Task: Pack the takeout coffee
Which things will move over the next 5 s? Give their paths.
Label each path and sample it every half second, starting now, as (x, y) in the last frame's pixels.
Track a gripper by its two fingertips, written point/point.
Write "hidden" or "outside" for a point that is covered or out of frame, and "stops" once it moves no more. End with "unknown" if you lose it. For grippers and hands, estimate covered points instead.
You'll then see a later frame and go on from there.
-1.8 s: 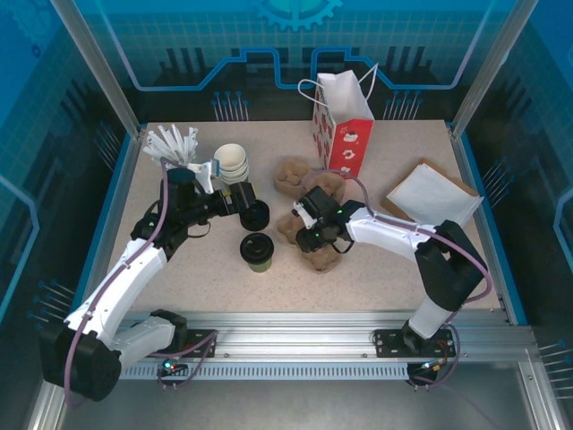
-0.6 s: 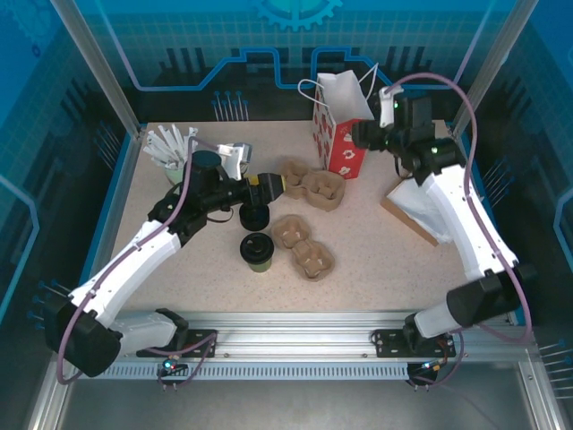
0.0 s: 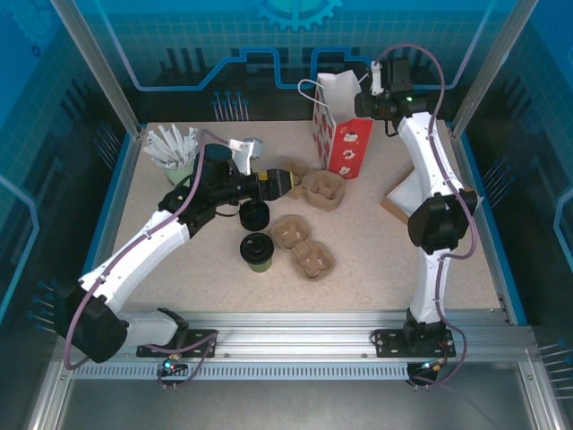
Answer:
red and white paper bag: (343, 126) (342, 126) (351, 128) (374, 142) (376, 183) (369, 217) (359, 202) (355, 193) (349, 189) (344, 193) (345, 193)
stack of brown cup carriers: (310, 184) (310, 184) (310, 184) (310, 184) (310, 184) (309, 184) (307, 183) (304, 177) stops
robot's left gripper: (269, 176)/(292, 178) (269, 177)/(292, 178) (269, 177)/(292, 178) (263, 183)/(287, 186) (257, 191)/(281, 194) (257, 193)/(281, 196) (259, 194)/(282, 197) (259, 195)/(283, 197) (260, 195)/(284, 198) (260, 195)/(284, 198) (256, 192)/(281, 195)
robot's right gripper: (361, 105)/(379, 103) (360, 105)/(365, 104) (366, 104)/(367, 104) (407, 104)/(407, 104) (411, 183)/(412, 183) (391, 189)/(392, 189) (376, 172)/(377, 172) (367, 160)/(368, 160) (369, 163)/(370, 163) (363, 163)/(364, 163) (375, 160)/(400, 155)

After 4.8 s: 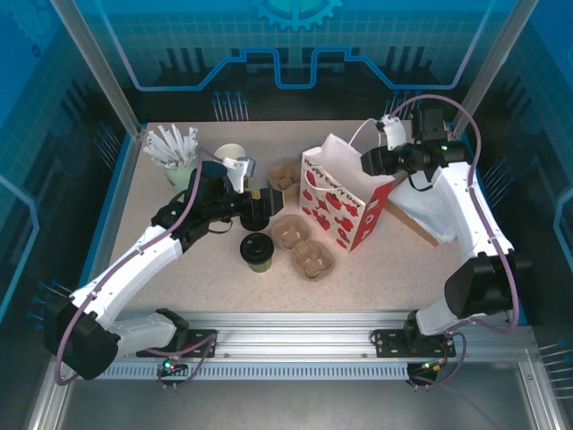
brown pulp cup carrier: (303, 247) (303, 247) (303, 247) (302, 247) (302, 247) (302, 247) (301, 247) (302, 247) (297, 239) (308, 211) (332, 173)
robot's left gripper: (258, 194)/(283, 197) (242, 196)/(266, 195) (230, 208)/(254, 205) (232, 206)/(255, 204) (232, 207)/(255, 204) (232, 207)/(255, 205) (232, 207)/(256, 205) (232, 207)/(256, 205) (232, 207)/(255, 205) (203, 193)/(228, 187) (223, 165)/(247, 161)
robot's right gripper: (363, 162)/(377, 158) (350, 191)/(376, 174) (307, 270)/(323, 252) (299, 253)/(313, 244) (295, 251)/(307, 243) (294, 251)/(306, 244) (295, 251)/(305, 244) (296, 250)/(304, 244) (301, 243)/(308, 239) (272, 209)/(279, 203) (307, 148)/(314, 143)

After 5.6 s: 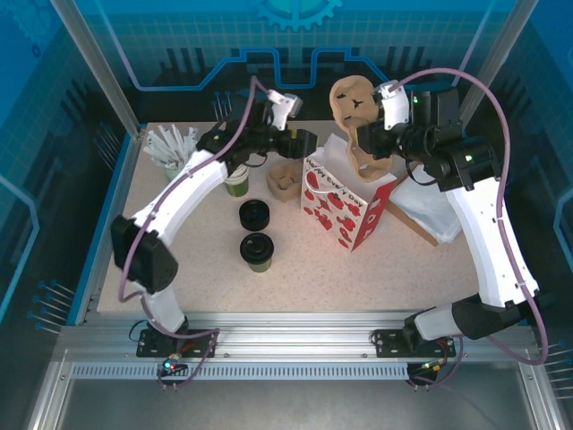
brown pulp cup carrier: (360, 128) (362, 133) (356, 137) (348, 144) (348, 149) (349, 154) (351, 161) (352, 167) (351, 170) stops
robot's left gripper: (298, 134)/(317, 141) (319, 143)/(329, 148) (323, 146)/(325, 147) (323, 146)/(323, 147) (321, 147)/(321, 147) (320, 147)/(320, 147) (319, 146)/(319, 146) (319, 145)/(319, 145) (318, 145)/(319, 145) (314, 144)/(317, 145) (311, 143)/(317, 145)
robot's right gripper: (360, 131)/(367, 129) (362, 137)/(369, 135) (355, 140)/(361, 137) (347, 148)/(352, 145) (349, 152)/(353, 148) (349, 155)/(353, 152) (349, 164)/(354, 161) (351, 171)/(355, 169) (349, 175)/(354, 172) (349, 176)/(354, 173) (348, 180)/(353, 177)

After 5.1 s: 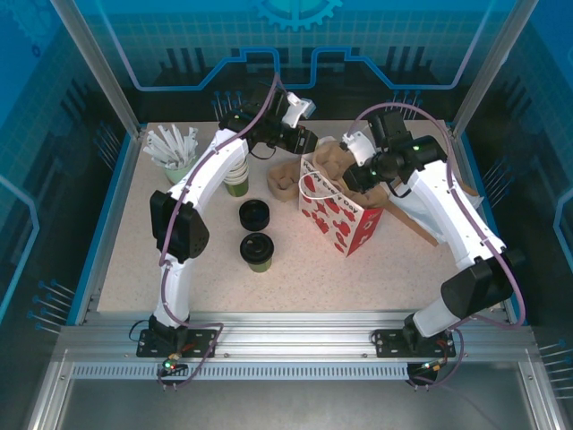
red and white paper bag: (341, 196) (341, 196) (342, 196) (343, 198) (345, 200) (346, 200) (343, 203) (338, 207) stops
brown pulp cup carrier: (350, 175) (350, 175) (349, 175) (350, 178) (350, 182) (349, 188) (346, 199) hidden hidden hidden hidden
robot's left gripper: (311, 143)/(317, 145) (310, 143)/(317, 145) (310, 142)/(316, 145) (308, 141)/(318, 144) (301, 125)/(316, 130) (275, 136)/(292, 140) (261, 156)/(278, 159) (260, 160)/(277, 163) stops
robot's right gripper: (348, 181)/(352, 178) (348, 183)/(352, 180) (348, 182)/(352, 178) (347, 184)/(352, 181) (345, 189)/(350, 186) (344, 197)/(349, 193) (338, 209)/(343, 206) (329, 225)/(335, 220) (326, 230)/(334, 224) (324, 236)/(337, 225) (321, 230)/(338, 216)

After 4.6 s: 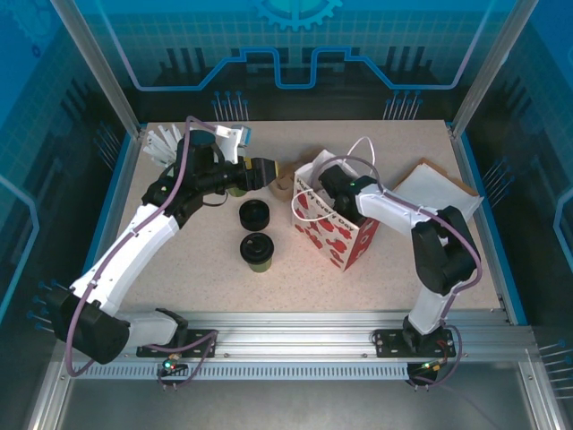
robot's left gripper: (260, 164)/(277, 166) (260, 164)/(277, 166) (259, 166)/(277, 168) (252, 176)/(270, 178) (197, 200)/(219, 193) (186, 220)/(211, 208) (186, 218)/(210, 206) (188, 217)/(211, 205) stops
robot's right gripper: (323, 236)/(338, 224) (321, 226)/(338, 212) (318, 196)/(338, 180) (323, 164)/(345, 147) (256, 230)/(270, 200) (246, 259)/(260, 227) (249, 261)/(262, 232) (252, 260)/(264, 233) (252, 259)/(263, 234) stops

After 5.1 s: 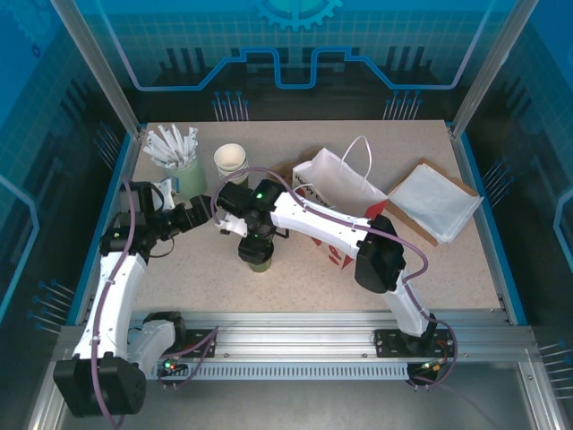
green coffee cup with black lid: (257, 252) (256, 242) (258, 190) (320, 145) (352, 172) (352, 182) (351, 191) (351, 199) (350, 204) (348, 208) (347, 211)
robot's left gripper: (191, 217)/(214, 206) (193, 216)/(214, 205) (198, 195)/(219, 186) (251, 170)/(272, 170) (298, 155)/(314, 162) (311, 158)/(317, 161) (315, 161)/(315, 161) stops
robot's right gripper: (254, 257)/(262, 237) (254, 253)/(262, 234) (259, 194)/(272, 172) (328, 152)/(348, 136) (352, 177)/(372, 163) (347, 180)/(366, 167) (344, 190)/(362, 177) (345, 203)/(361, 189) (344, 212)/(360, 199) (343, 216)/(359, 203) (341, 221)/(357, 209)

